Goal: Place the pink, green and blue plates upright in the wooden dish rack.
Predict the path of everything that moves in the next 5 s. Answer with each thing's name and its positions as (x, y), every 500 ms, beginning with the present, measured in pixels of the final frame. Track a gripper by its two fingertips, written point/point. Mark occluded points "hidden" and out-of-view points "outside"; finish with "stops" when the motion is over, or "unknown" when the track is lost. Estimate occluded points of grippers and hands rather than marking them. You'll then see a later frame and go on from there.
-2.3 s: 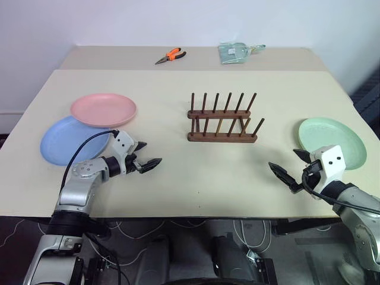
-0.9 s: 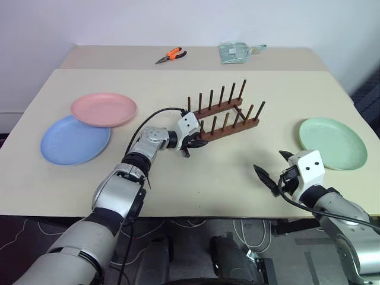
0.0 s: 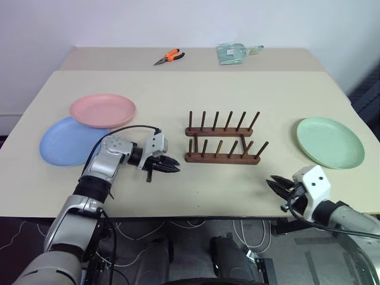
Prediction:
wooden dish rack: (222, 142) (227, 139) (224, 131) (224, 129) stops
pink plate: (103, 110) (111, 110) (108, 111) (107, 110) (106, 108) (109, 107) (111, 96) (195, 54) (233, 70) (246, 79) (259, 88)
left gripper: (180, 164)/(180, 170) (202, 163)/(202, 165) (203, 152)/(203, 153) (154, 129)/(155, 135) (93, 104)/(97, 113) (87, 107)/(90, 110) (95, 109)/(98, 111) (166, 59)/(167, 62) (201, 74)/(202, 77) (198, 96)/(201, 105) (196, 119)/(201, 132)
right gripper: (266, 180)/(271, 176) (256, 164)/(258, 162) (253, 153)/(255, 151) (244, 159)/(253, 150) (233, 167)/(250, 151) (230, 170)/(248, 151) (232, 172)/(251, 154) (225, 121)/(244, 87) (229, 103)/(229, 100) (241, 102)/(242, 100) (254, 101)/(256, 99)

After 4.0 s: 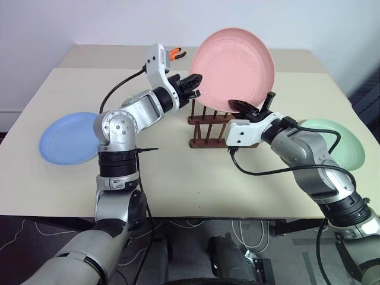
pink plate: (233, 70) (246, 79) (259, 88) (266, 96) (260, 104) (260, 107) (260, 107) (261, 107) (261, 107) (265, 107) (270, 108)
green plate: (330, 144) (330, 144) (330, 144) (330, 144) (330, 144) (342, 138) (328, 125) (291, 108) (254, 91) (241, 98) (236, 102)
left gripper: (201, 74)/(202, 77) (198, 96)/(201, 105) (196, 119)/(201, 132) (195, 138)/(202, 155) (198, 142)/(204, 159) (200, 143)/(206, 160) (198, 144)/(204, 160) (190, 141)/(197, 157) (182, 138)/(189, 154) (153, 131)/(165, 142) (107, 119)/(126, 122)
right gripper: (229, 103)/(229, 100) (241, 102)/(242, 100) (254, 101)/(256, 99) (262, 101)/(271, 99) (290, 139)/(312, 128) (326, 159)/(337, 151) (316, 151)/(319, 149) (282, 136)/(285, 134) (247, 121)/(250, 119) (233, 140)/(238, 130) (223, 165)/(231, 143)

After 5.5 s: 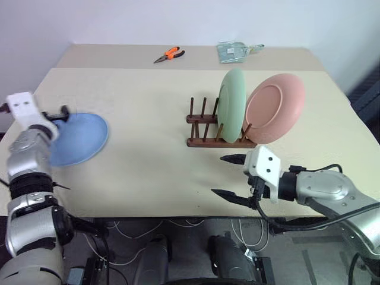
blue plate: (75, 140) (87, 131) (143, 91) (186, 69) (185, 68) (181, 68) (185, 65) (188, 46) (198, 55) (199, 74) (200, 95)
left gripper: (43, 113)/(65, 106) (58, 130)/(66, 130) (108, 86)/(111, 89) (147, 52)/(150, 55) (148, 48)/(150, 50) (145, 46)/(148, 48) (104, 32)/(118, 34) (18, 23)/(50, 21) (147, 112)/(164, 122) (154, 120)/(170, 131) (158, 121)/(173, 132)
right gripper: (211, 189)/(220, 158) (210, 184)/(219, 154) (200, 157)/(210, 122) (198, 127)/(205, 107) (197, 121)/(199, 101) (188, 118)/(187, 98) (180, 109)/(178, 105) (176, 92)/(175, 84) (191, 58)/(200, 58) (193, 65)/(200, 65) (196, 69)/(202, 68)

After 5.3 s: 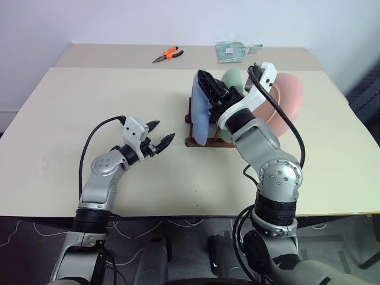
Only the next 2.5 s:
pink plate: (273, 109) (275, 108) (275, 108) (277, 109) (274, 107) (263, 106)
left gripper: (160, 121)/(175, 133) (161, 119)/(177, 131) (178, 132)/(189, 147) (188, 146)/(196, 165) stops
right gripper: (198, 71)/(202, 70) (204, 48)/(230, 40) (344, 93)/(350, 90) (283, 106)/(286, 103) (319, 105)/(322, 102) (286, 107)/(289, 104)

